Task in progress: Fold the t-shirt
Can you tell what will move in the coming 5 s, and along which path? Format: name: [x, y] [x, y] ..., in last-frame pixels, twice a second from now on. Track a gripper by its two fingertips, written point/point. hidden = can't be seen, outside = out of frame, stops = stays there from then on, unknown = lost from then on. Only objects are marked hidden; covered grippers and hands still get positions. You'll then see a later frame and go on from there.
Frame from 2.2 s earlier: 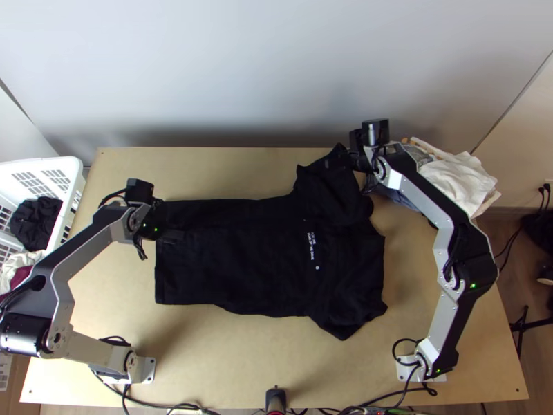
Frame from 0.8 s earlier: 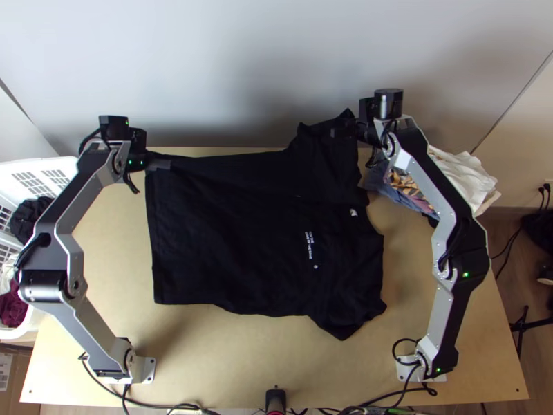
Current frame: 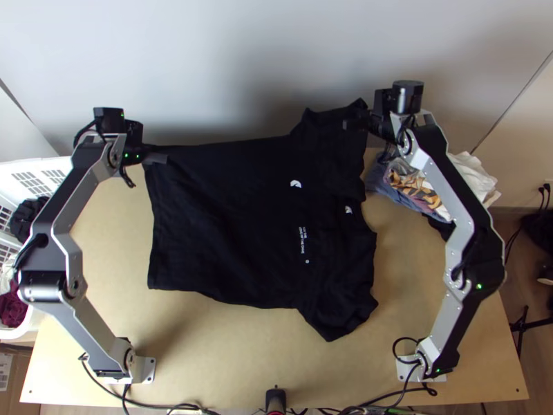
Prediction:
black t-shirt: [270, 220] [270, 227] [271, 234] [272, 239] [272, 233] [269, 224] [269, 221] [269, 220] [269, 221] [271, 232] [274, 242]
robot's left gripper: [148, 152]/[148, 152] [148, 162]/[148, 162] [146, 177]/[146, 177] [149, 191]/[149, 191] [149, 178]/[149, 178] [148, 164]/[148, 164] [149, 161]/[149, 161] [144, 159]/[144, 159] [144, 164]/[144, 164] [151, 174]/[151, 174] [155, 198]/[155, 198]
robot's right gripper: [357, 112]/[358, 112] [359, 131]/[360, 131] [363, 146]/[363, 146] [364, 162]/[364, 162] [358, 136]/[359, 136] [351, 108]/[352, 108] [344, 109]/[345, 109] [355, 89]/[356, 89] [350, 104]/[350, 104] [352, 131]/[353, 130] [358, 160]/[358, 160]

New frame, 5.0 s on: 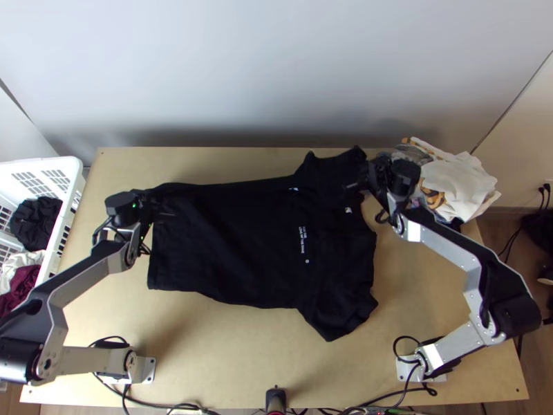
robot's left gripper: [155, 197]/[155, 197] [159, 213]/[159, 213] [165, 227]/[165, 227] [167, 235]/[181, 239] [165, 243]/[188, 249] [164, 248]/[187, 253] [156, 252]/[181, 258] [147, 283]/[173, 288] [139, 285]/[166, 288] [150, 283]/[167, 285] [158, 267]/[158, 267]
robot's right gripper: [357, 158]/[358, 158] [358, 186]/[359, 186] [354, 202]/[354, 202] [350, 204]/[375, 197] [320, 180]/[344, 173] [295, 195]/[317, 187] [310, 214]/[334, 206] [334, 205]/[361, 199] [345, 214]/[373, 208] [348, 226]/[376, 218] [347, 237]/[374, 227]

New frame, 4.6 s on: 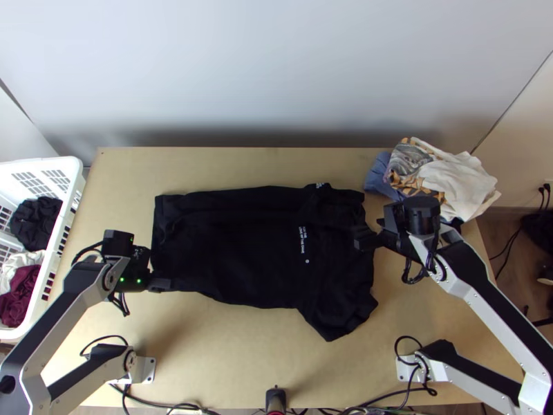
robot's left gripper: [157, 283]/[164, 284] [155, 255]/[155, 255] [146, 232]/[146, 232] [172, 213]/[175, 213] [153, 229]/[174, 231] [151, 244]/[172, 245] [157, 240]/[175, 241] [166, 240]/[166, 240] [159, 260]/[159, 260] [157, 278]/[157, 278] [154, 295]/[154, 295]
robot's right gripper: [348, 227]/[376, 219] [346, 243]/[373, 233] [344, 255]/[370, 244] [345, 261]/[371, 249] [346, 261]/[372, 250] [344, 261]/[370, 249] [343, 260]/[369, 248] [344, 260]/[370, 249] [340, 275]/[365, 260] [333, 301]/[354, 280] [319, 340]/[333, 311]

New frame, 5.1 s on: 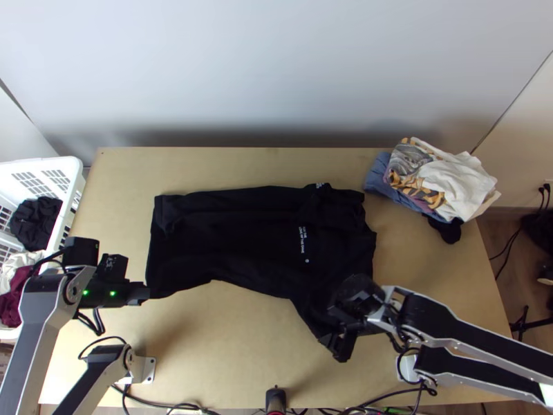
black t-shirt: [270, 247] [270, 247] [270, 247] [268, 246] [265, 244] [266, 243] [268, 243] [270, 243] [268, 237] [267, 232] [268, 229]
robot's left gripper: [154, 296]/[154, 296] [152, 297]/[152, 297] [151, 293]/[151, 293] [151, 290]/[151, 290] [146, 287]/[146, 287] [143, 295]/[143, 295] [140, 303]/[140, 303] [137, 297]/[137, 297] [136, 268]/[136, 268] [139, 246]/[139, 246] [146, 240]/[146, 240]
robot's right gripper: [316, 344]/[328, 314] [305, 342]/[317, 313] [307, 328]/[315, 311] [323, 300]/[323, 300] [341, 273]/[341, 273] [355, 265]/[355, 265] [366, 266]/[366, 266] [367, 264]/[367, 264] [349, 231]/[349, 231] [351, 188]/[351, 188] [346, 178]/[346, 178]

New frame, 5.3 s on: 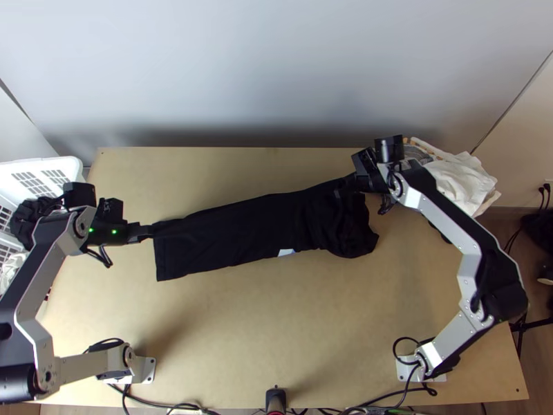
black t-shirt: [268, 228] [268, 228] [268, 229] [268, 230] [268, 230] [268, 230] [268, 229] [255, 229] [235, 228] [214, 227] [227, 225]
robot's left gripper: [149, 237]/[149, 237] [150, 232]/[150, 232] [143, 231]/[158, 229] [135, 242]/[160, 240] [148, 250]/[172, 248] [151, 246]/[175, 244] [157, 245]/[175, 244] [162, 238]/[162, 238] [130, 228]/[130, 227] [107, 216]/[108, 215] [156, 200]/[157, 200]
robot's right gripper: [342, 178]/[342, 178] [337, 177]/[337, 177] [326, 182]/[345, 173] [319, 168]/[345, 156] [312, 172]/[339, 158] [314, 179]/[341, 165] [313, 181]/[340, 167] [298, 191]/[324, 175] [297, 192]/[323, 176] [305, 193]/[331, 178] [316, 196]/[344, 182]

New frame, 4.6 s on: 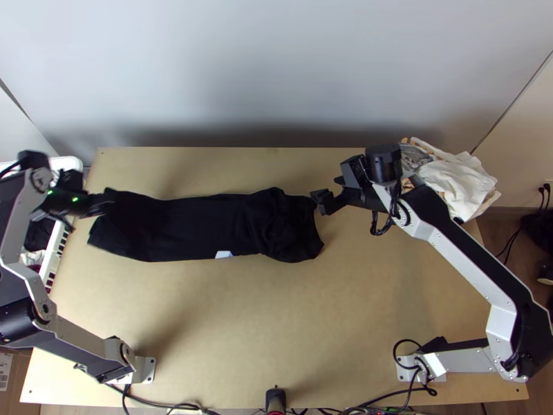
black t-shirt: [210, 227] [231, 225] [246, 223] [250, 220] [257, 218] [263, 220] [266, 223] stops
robot's left gripper: [115, 212]/[115, 212] [168, 198]/[168, 198] [213, 194]/[213, 194] [228, 185]/[229, 185] [252, 171]/[252, 171] [271, 185]/[272, 186] [280, 200]/[281, 200] [286, 207]/[304, 215] [236, 191]/[257, 196] [210, 210]/[230, 214] [210, 222]/[230, 226]
robot's right gripper: [307, 193]/[333, 178] [318, 197]/[346, 183] [314, 209]/[340, 193] [275, 234]/[297, 217] [269, 245]/[290, 229] [288, 217]/[312, 205] [315, 195]/[341, 184] [332, 200]/[359, 192] [325, 203]/[352, 194] [265, 216]/[289, 202] [257, 241]/[279, 227]

